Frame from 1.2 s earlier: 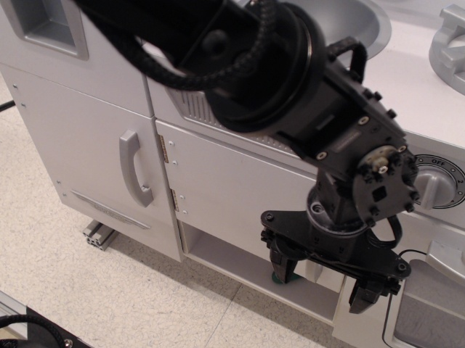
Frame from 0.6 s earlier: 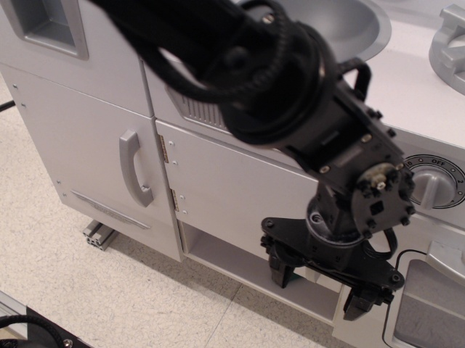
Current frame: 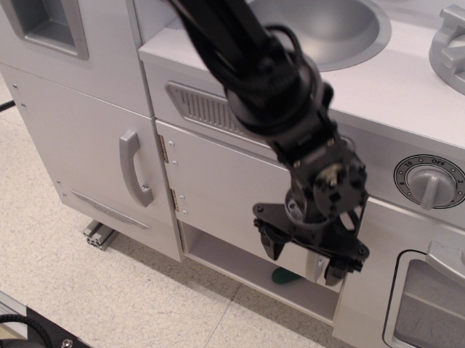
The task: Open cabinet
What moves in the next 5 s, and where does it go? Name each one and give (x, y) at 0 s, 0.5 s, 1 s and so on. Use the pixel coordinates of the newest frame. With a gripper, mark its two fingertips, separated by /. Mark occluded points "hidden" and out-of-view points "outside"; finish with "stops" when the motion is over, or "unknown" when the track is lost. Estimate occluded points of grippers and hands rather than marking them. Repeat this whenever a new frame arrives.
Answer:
white cabinet door with gray handle: (257, 205) (257, 206) (254, 212) (251, 217) (246, 223) (243, 227) (243, 227) (237, 232) (219, 244) (183, 257) (146, 261)
black robot gripper: (274, 260)/(331, 285) (289, 255)/(340, 276) (287, 262)/(323, 278) (285, 269)/(306, 279) (272, 264)/(307, 283) (267, 244)/(322, 272) (293, 215)/(350, 240) (288, 219)/(341, 245) (256, 240)/(302, 271) (204, 245)/(250, 276) (169, 235)/(214, 261)

